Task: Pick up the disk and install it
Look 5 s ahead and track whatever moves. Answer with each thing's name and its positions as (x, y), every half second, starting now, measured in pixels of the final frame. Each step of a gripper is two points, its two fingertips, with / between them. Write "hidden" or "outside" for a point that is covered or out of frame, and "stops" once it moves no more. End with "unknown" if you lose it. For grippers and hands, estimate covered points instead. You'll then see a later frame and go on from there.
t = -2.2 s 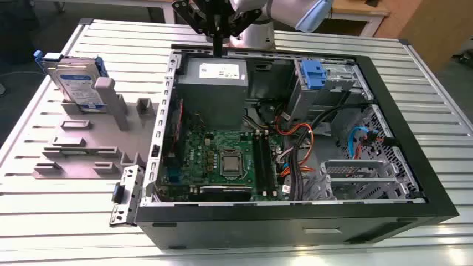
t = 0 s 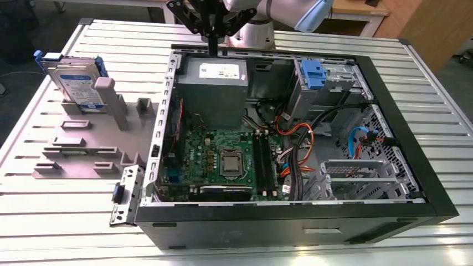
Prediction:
gripper: (215, 54)/(215, 54) (214, 54)/(214, 54) (213, 54)/(213, 54) (212, 54)/(212, 54) (211, 54)/(211, 54) (210, 54)/(210, 54) (208, 54)/(208, 54) stops

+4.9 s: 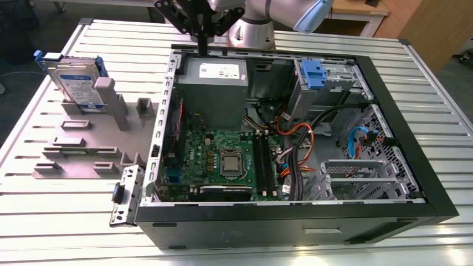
gripper: (205, 54)/(205, 54) (205, 54)/(204, 54) (204, 54)/(204, 54) (203, 54)/(203, 54) (202, 54)/(202, 54) (201, 54)/(201, 53) (200, 53)/(200, 53) (199, 53)/(199, 53) (198, 53)/(198, 53) stops

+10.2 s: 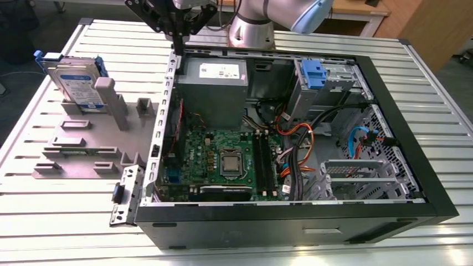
gripper: (182, 53)/(182, 53) (178, 53)/(178, 53) (177, 53)/(177, 53) (177, 53)/(176, 53) (176, 53)/(176, 53) (176, 53)/(175, 53) (175, 53)/(175, 53) (175, 53)/(174, 53) stops

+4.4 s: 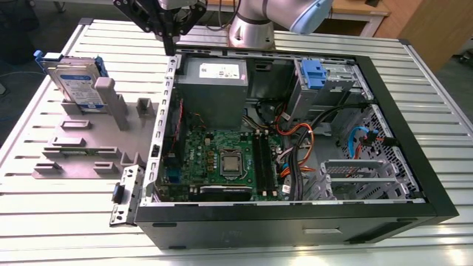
gripper: (173, 53)/(173, 53) (172, 53)/(171, 53) (171, 53)/(170, 53) (170, 53)/(170, 53) (169, 54)/(169, 54) (169, 54)/(168, 54) (167, 55)/(167, 55) (167, 55)/(167, 55) (165, 55)/(165, 55) (163, 55)/(162, 54) (160, 54)/(160, 54)

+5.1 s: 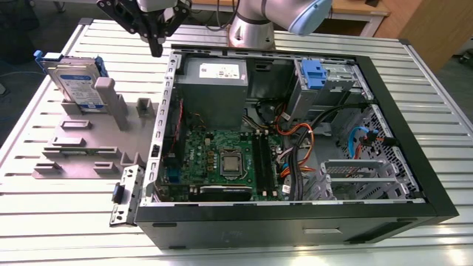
gripper: (160, 54)/(159, 54) (158, 54)/(157, 54) (157, 54)/(156, 54) (156, 54)/(156, 54) (156, 54)/(155, 54) (153, 54)/(153, 54) (151, 54)/(150, 54) (149, 54)/(148, 54) (147, 54)/(146, 54) stops

